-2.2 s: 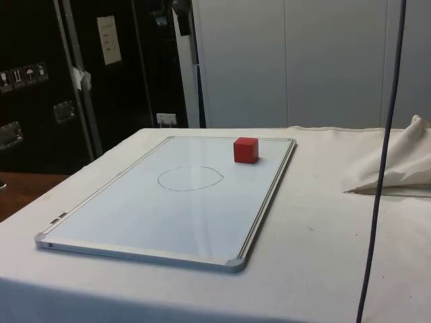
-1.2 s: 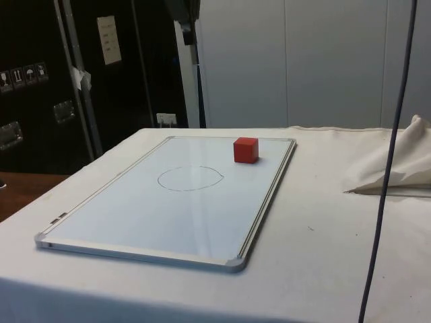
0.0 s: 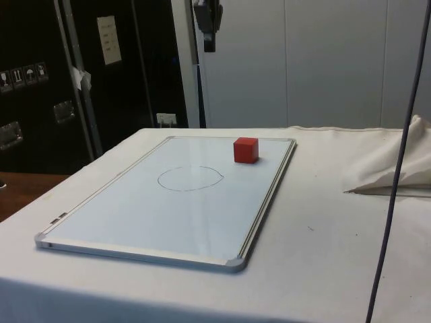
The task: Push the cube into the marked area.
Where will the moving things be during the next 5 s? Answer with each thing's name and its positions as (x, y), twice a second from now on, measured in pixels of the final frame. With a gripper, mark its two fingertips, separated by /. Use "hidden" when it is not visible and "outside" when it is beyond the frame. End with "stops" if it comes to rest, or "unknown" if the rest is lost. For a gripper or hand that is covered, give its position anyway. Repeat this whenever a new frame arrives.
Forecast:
red cube: (246, 150) (246, 150) (246, 150) (246, 150) (246, 150) (246, 150) (246, 150) (246, 150) (245, 151) (243, 152) (238, 155)
robot gripper: (209, 51)/(210, 50) (226, 63)/(227, 63) (243, 79)/(244, 79) (252, 96)/(253, 95) (257, 110)/(258, 109) (260, 121)/(261, 120) (261, 131)/(262, 130) (262, 141)/(263, 140) (260, 145)/(261, 144) (257, 147)/(258, 146) (253, 150)/(254, 149)

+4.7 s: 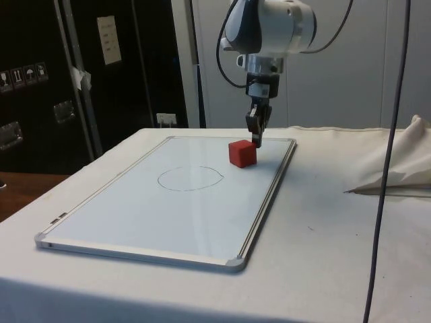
red cube: (242, 153) (235, 156) (223, 156) (219, 155) (209, 153) (198, 151) (195, 152) (192, 152) (189, 152) (186, 155) (185, 160)
robot gripper: (256, 147)/(257, 146) (251, 152)/(251, 151) (237, 168)/(238, 166) (234, 166)/(236, 164) (224, 162)/(225, 161) (212, 158)/(213, 157) (205, 153)/(207, 151) (199, 148)/(200, 146) (193, 144)/(194, 143) (190, 145)/(191, 144) (187, 149)/(188, 148)

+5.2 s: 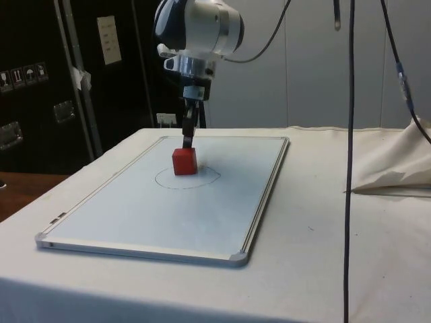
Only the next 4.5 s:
robot gripper: (187, 151)/(187, 149) (187, 155)/(188, 154) (175, 143)/(176, 142) (175, 121)/(176, 120) (168, 100)/(170, 100) (163, 88)/(165, 88) (160, 81)/(162, 80) (157, 81)/(159, 81) (154, 83)/(156, 83) (152, 83)/(154, 82)

